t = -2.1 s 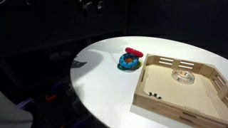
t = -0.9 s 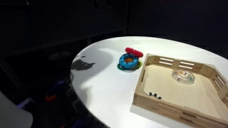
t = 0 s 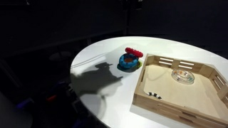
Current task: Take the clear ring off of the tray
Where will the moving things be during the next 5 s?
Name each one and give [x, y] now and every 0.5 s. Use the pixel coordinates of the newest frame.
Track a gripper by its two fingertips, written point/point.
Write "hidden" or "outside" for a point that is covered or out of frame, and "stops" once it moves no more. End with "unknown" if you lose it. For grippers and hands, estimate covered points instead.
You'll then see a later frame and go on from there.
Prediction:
gripper: [139, 9]/[127, 11] [155, 22]/[142, 21] [156, 22]/[144, 21] [164, 20]/[150, 19] [188, 26]/[171, 24] [202, 45]/[185, 39] [206, 50]/[189, 44] [204, 53]/[186, 47] [207, 63]/[189, 56] [204, 76]/[187, 66] [201, 80]/[187, 69]

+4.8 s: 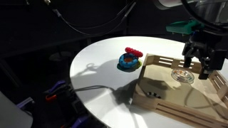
clear plastic ring with beads: [183, 76] [183, 76] [183, 76] [183, 76] [184, 76] [187, 72] [189, 69] [190, 64] [182, 55] [172, 48] [156, 44]
gripper: [202, 79]/[187, 68] [201, 82]/[186, 71] [200, 84]/[186, 73] [198, 86]/[185, 75] [197, 88]/[186, 79] [195, 86]/[189, 81] [197, 83]/[193, 80] [195, 71]/[192, 69] [188, 62]/[184, 60] [178, 54]/[174, 52] [162, 50]/[159, 48]

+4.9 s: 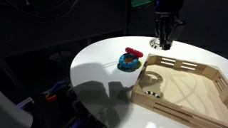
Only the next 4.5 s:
clear plastic ring with beads: [161, 44] [145, 44] [138, 48] [132, 51] [129, 53] stops
gripper: [166, 50]/[162, 48] [151, 50]/[147, 48] [139, 54]/[135, 52] [137, 56]/[130, 53] [140, 55]/[128, 49] [143, 54]/[130, 49] [146, 50]/[133, 44] [148, 39]/[131, 35] [144, 25]/[125, 22] [140, 14]/[120, 11]

